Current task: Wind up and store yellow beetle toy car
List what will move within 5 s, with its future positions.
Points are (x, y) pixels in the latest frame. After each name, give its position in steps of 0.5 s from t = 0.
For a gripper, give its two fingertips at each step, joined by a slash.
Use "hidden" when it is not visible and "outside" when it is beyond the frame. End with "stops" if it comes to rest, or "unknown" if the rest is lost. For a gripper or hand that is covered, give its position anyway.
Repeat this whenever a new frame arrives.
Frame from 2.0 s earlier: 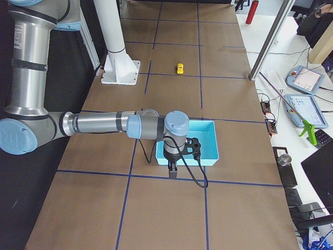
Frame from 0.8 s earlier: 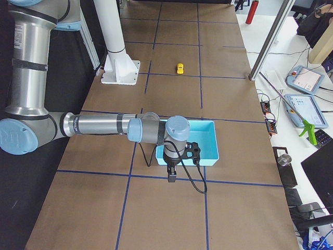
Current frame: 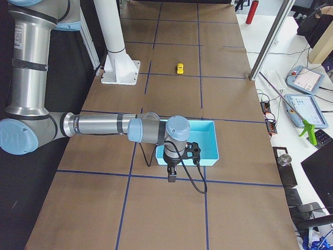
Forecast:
robot's left gripper: outside/(182, 1) (192, 2)/(190, 5) (199, 13)/(194, 15) (198, 23)/(190, 25) (193, 38)/(183, 39) (189, 48)/(178, 49) (189, 56)/(178, 56) (187, 62)/(175, 62) (185, 67)/(173, 67) (185, 69)/(174, 69) (184, 71)/(173, 71)

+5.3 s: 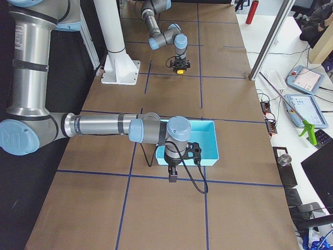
yellow beetle toy car: (180, 68) (180, 68) (180, 69) (179, 70) (178, 72) (176, 73) (174, 75) (174, 75) (174, 75) (173, 72) (173, 69)
robot's left gripper: (185, 71)/(174, 71) (184, 72)/(174, 72) (184, 72)/(176, 72) (183, 72)/(177, 72) (182, 74)/(176, 74) (178, 78)/(172, 78) (177, 79)/(171, 79) (178, 79)/(171, 79) (177, 79)/(171, 79) (176, 77)/(170, 77) (176, 74)/(170, 74)

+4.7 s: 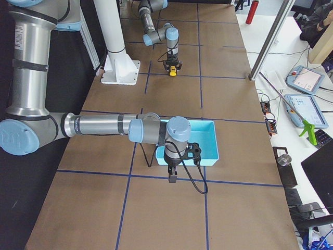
yellow beetle toy car: (173, 71) (174, 68) (174, 70) (173, 74) (173, 95) (173, 119) hidden (174, 122) stops
robot's left gripper: (176, 75)/(170, 75) (176, 72)/(170, 73) (177, 69)/(171, 70) (181, 62)/(171, 63) (185, 54)/(175, 55) (187, 49)/(177, 51) (183, 33)/(173, 36) (187, 14)/(178, 18) (186, 5)/(181, 8) outside/(182, 3) outside/(181, 1)
robot's right gripper: (170, 161)/(171, 179) (170, 161)/(171, 179) (170, 161)/(171, 179) (170, 161)/(171, 179) (170, 161)/(171, 179) (170, 161)/(171, 179) (173, 158)/(175, 176) (182, 136)/(185, 153) (182, 114)/(189, 128) (181, 99)/(190, 110) (177, 90)/(188, 99)

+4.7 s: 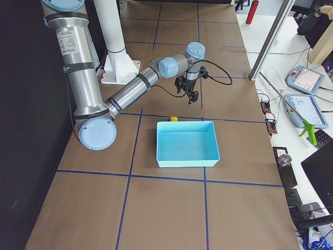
yellow beetle toy car: (174, 122) (174, 122) (174, 122) (174, 122) (174, 122) (174, 122) (174, 122) (174, 122) (173, 122) (172, 120) (177, 115)
robot's right gripper: (179, 94)/(189, 104) (174, 90)/(186, 97) (170, 94)/(183, 96) (168, 100)/(182, 101) (167, 108)/(180, 109) (168, 116)/(182, 116) (167, 119)/(181, 119) (165, 120)/(179, 121) (166, 121)/(176, 121) (168, 119)/(175, 119) (171, 106)/(178, 106)

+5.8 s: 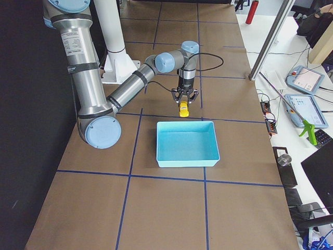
yellow beetle toy car: (184, 109) (185, 127) (187, 145) (185, 145) (184, 145) stops
robot's right gripper: (179, 110)/(187, 110) (179, 128)/(187, 129) (182, 140)/(189, 140) (181, 143)/(188, 143) (180, 141)/(187, 142) (179, 142)/(186, 143) (176, 139)/(190, 140) (179, 131)/(195, 134) (181, 125)/(197, 133) (180, 133)/(187, 148) (176, 149)/(177, 167)

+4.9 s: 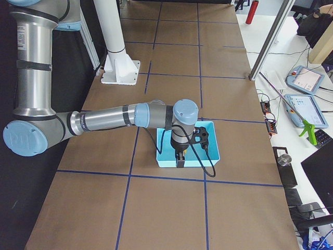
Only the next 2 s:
robot's right gripper: (176, 148)/(178, 165) (176, 157)/(177, 176) (178, 161)/(178, 179) stops

